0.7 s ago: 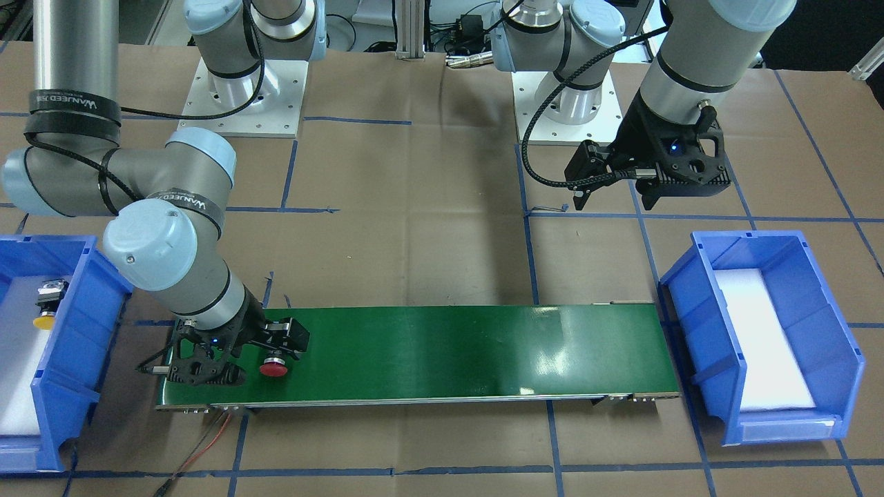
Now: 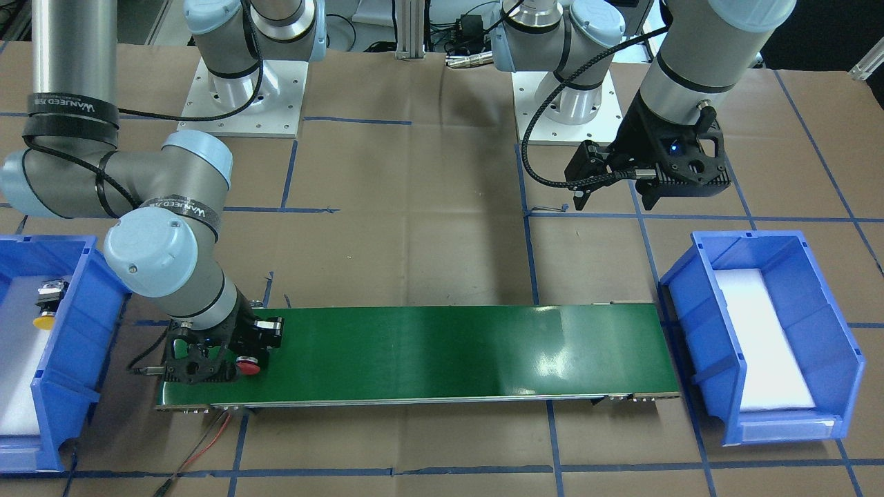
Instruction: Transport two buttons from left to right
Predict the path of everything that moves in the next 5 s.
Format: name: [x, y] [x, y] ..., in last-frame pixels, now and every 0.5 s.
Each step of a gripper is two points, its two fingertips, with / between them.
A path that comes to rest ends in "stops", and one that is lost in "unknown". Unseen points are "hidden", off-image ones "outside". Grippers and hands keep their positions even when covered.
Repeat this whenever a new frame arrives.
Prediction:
red push button with black body: [250, 356] [181, 345] hidden hidden hidden [15, 376] [15, 379] stops
robot's right gripper: [269, 349]/[243, 348] [184, 334]/[153, 333] outside outside [4, 385]/outside [35, 377]/[7, 378] [36, 381]/[5, 383] [38, 382]/outside [1, 377]/outside [53, 326]/outside [219, 268]/[150, 269]

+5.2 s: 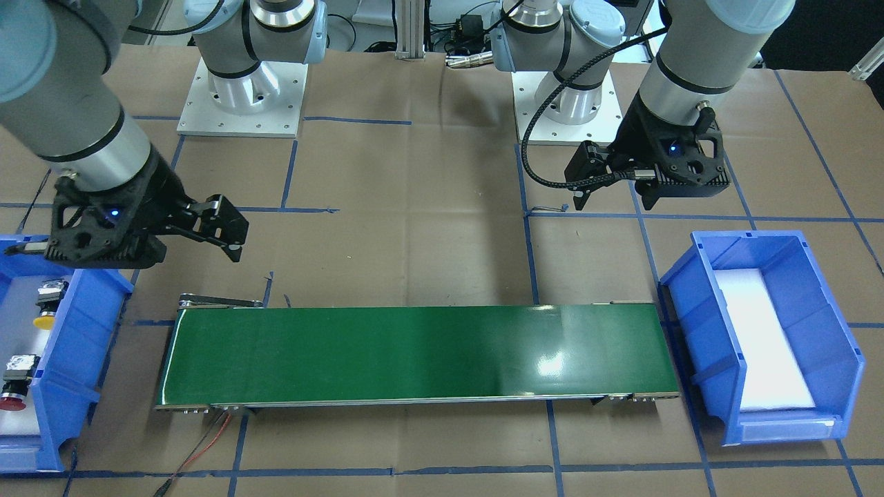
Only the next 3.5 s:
robot's right gripper: [246, 247]/[176, 247] [279, 195]/[214, 194] [275, 189]/[210, 188] stops

